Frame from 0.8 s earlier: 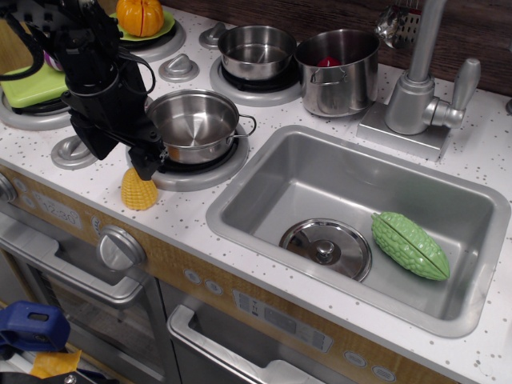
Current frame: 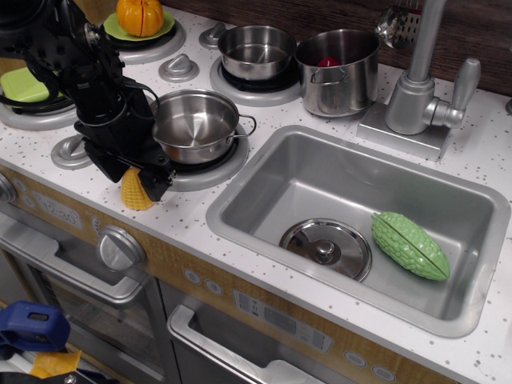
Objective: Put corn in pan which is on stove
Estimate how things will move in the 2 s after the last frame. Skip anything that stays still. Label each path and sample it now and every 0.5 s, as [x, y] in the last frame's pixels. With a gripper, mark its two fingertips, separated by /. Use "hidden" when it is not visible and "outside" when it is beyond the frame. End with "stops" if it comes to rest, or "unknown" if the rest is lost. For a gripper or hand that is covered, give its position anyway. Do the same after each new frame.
yellow toy corn: [139, 189] [142, 165] [143, 125] [154, 114] [171, 122]
black robot gripper: [115, 181]/[156, 200] [122, 160]/[152, 177] [126, 116]/[156, 138] [136, 97]/[166, 123] [148, 94]/[181, 124]

